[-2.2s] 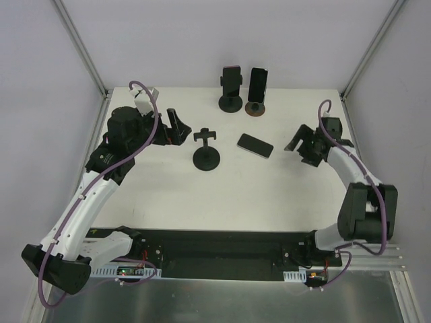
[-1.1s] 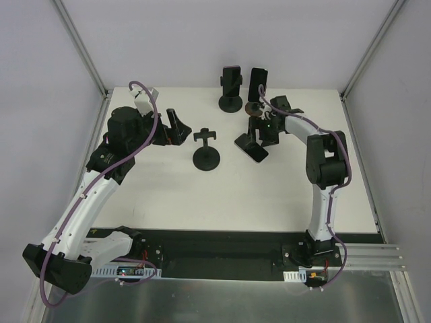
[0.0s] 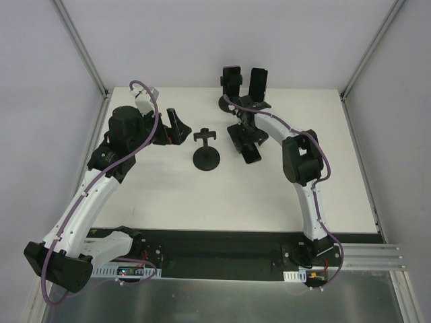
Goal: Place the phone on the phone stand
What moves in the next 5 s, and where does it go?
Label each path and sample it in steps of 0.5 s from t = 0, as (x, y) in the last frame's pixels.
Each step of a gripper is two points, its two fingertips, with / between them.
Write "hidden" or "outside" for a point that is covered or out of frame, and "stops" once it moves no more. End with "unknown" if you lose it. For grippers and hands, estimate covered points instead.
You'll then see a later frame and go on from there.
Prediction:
black smartphone: (247, 149) (248, 151) (253, 159) (260, 166) (253, 165) (239, 165) (229, 162) (199, 146) (178, 134) (177, 135) (182, 138)
robot's left gripper: (169, 126)/(191, 128) (169, 127)/(191, 129) (169, 127)/(191, 129) (170, 128)/(191, 129) (185, 129)/(202, 133) (211, 144)/(221, 149) (221, 154)/(225, 155) (203, 144)/(204, 144) (174, 131)/(175, 132) (174, 132)/(175, 132) (180, 134)/(181, 134)
robot's right gripper: (241, 152)/(259, 145) (240, 150)/(254, 145) (246, 160)/(261, 154) (252, 166)/(268, 161) (254, 163)/(270, 160) (225, 167)/(241, 160) (214, 164)/(231, 156) (220, 155)/(244, 145) (219, 117)/(240, 111) (210, 141)/(223, 134) (215, 137)/(217, 136)

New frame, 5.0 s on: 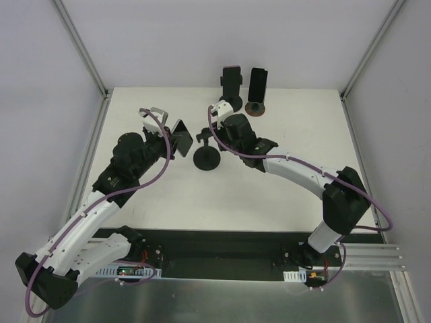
black smartphone: (182, 138) (201, 148) (229, 151) (227, 151) (224, 151) (208, 149) (210, 148) (205, 142) (201, 147) (203, 153) (201, 153)
black clamp phone stand with round base: (207, 151) (205, 157) (208, 168) (208, 168) (208, 168) (204, 162) (211, 166) (210, 165) (202, 163) (201, 168) (201, 167)
robot's left gripper: (180, 134)/(181, 134) (200, 146)/(201, 147) (229, 146)/(229, 147) (230, 144)/(230, 145) (226, 146)/(226, 147) (207, 143)/(208, 144) (202, 139)/(203, 139) (184, 127)/(186, 127) (195, 139)/(196, 140) (202, 149)/(204, 151) (186, 128)/(203, 145)
robot's right gripper: (215, 137)/(217, 135) (217, 139)/(218, 138) (217, 147)/(218, 146) (218, 147)/(219, 146) (217, 148)/(218, 147) (213, 141)/(214, 140) (218, 143)/(219, 143) (202, 156)/(222, 149) (225, 146)/(244, 131) (211, 160)/(224, 141) (197, 160)/(215, 142)

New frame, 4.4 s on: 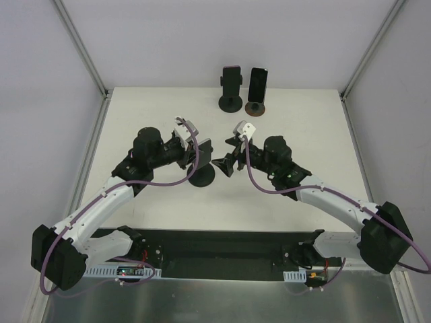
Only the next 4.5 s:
black smartphone: (203, 153) (202, 153) (200, 153) (200, 152) (245, 114) (276, 89) (285, 79) (286, 78) (287, 80) (288, 81)
black clamp phone stand with round base: (201, 168) (201, 167) (200, 167) (200, 164) (245, 135) (273, 113) (279, 100) stops
robot's left gripper: (203, 149)/(203, 150) (191, 130)/(206, 147) (149, 125)/(174, 135) (141, 125)/(165, 131) (145, 125)/(169, 130) (151, 125)/(174, 132) (158, 127)/(180, 134) stops
robot's right gripper: (212, 160)/(225, 142) (200, 159)/(217, 141) (190, 155)/(211, 141) (190, 146)/(208, 138) (236, 107)/(255, 105) (273, 85)/(291, 87) (278, 72)/(295, 73) (278, 71)/(296, 71) (277, 69)/(300, 69) (286, 80)/(317, 81)

